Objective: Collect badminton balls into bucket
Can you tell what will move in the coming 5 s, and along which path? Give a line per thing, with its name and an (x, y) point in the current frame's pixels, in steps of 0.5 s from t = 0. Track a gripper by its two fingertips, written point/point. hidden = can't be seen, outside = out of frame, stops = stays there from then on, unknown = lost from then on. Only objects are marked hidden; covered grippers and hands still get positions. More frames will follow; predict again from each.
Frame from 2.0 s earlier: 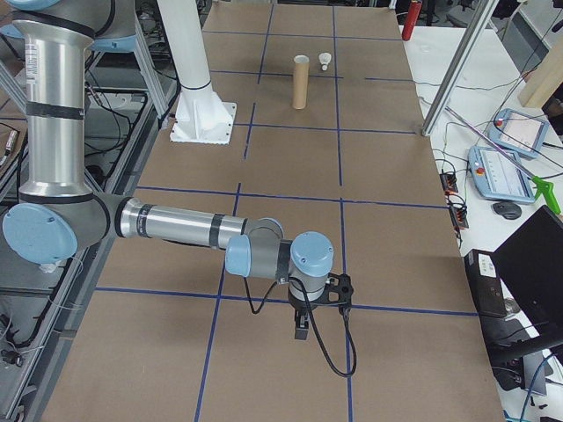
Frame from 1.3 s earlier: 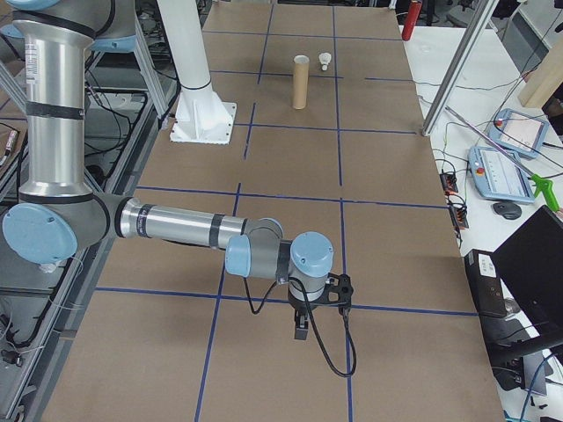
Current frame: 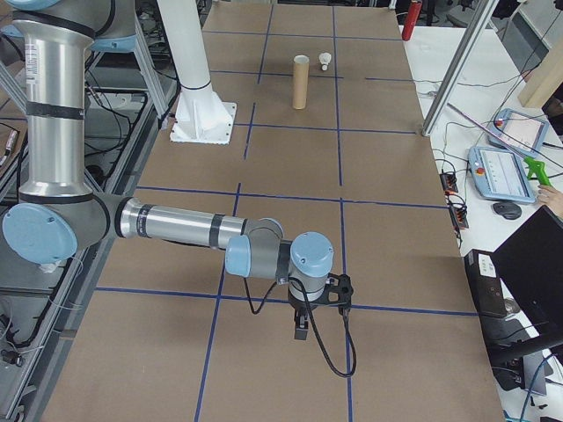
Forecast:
white shuttlecock: (325, 61) (325, 61) (325, 61) (325, 61) (325, 61) (325, 60) (326, 60) (326, 58) (326, 53) (321, 41) (316, 28)
reacher tool with green handle: (498, 139) (499, 146) (499, 153) stops
right gripper: outside outside (328, 29)/(327, 25) (327, 38)/(326, 34) (326, 51)/(325, 47) (326, 56)/(325, 52) (326, 57)/(326, 54) (327, 56)/(327, 54) (328, 51)/(328, 49) (324, 40)/(324, 37) (320, 28)/(319, 26)

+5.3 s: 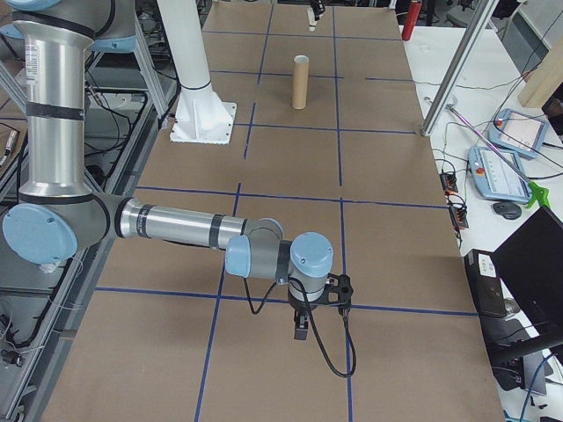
white shuttlecock: (312, 19) (309, 29) (306, 38) (303, 45) (303, 48) (303, 51) (302, 56) (302, 61) stops
right gripper: (317, 20)/(316, 18) (314, 30)/(312, 27) (311, 40)/(309, 37) (309, 47)/(307, 43) (309, 49)/(307, 46) (309, 52)/(307, 49) (310, 56)/(307, 51) (311, 58)/(308, 53) (317, 52)/(315, 47) (323, 45)/(322, 40) (331, 25)/(331, 20)

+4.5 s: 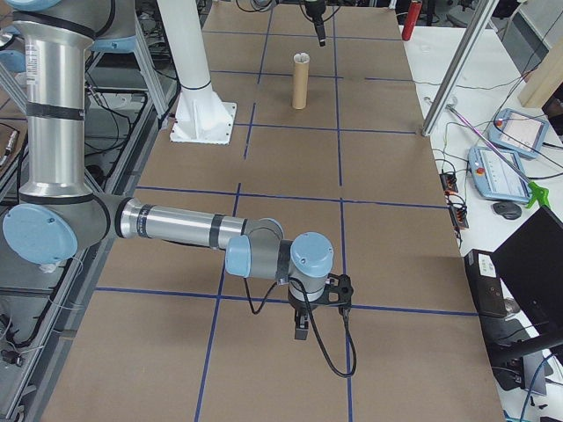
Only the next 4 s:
right gripper: (323, 47)/(322, 41) (331, 26)/(331, 21) (337, 11)/(337, 6) outside outside outside outside outside outside

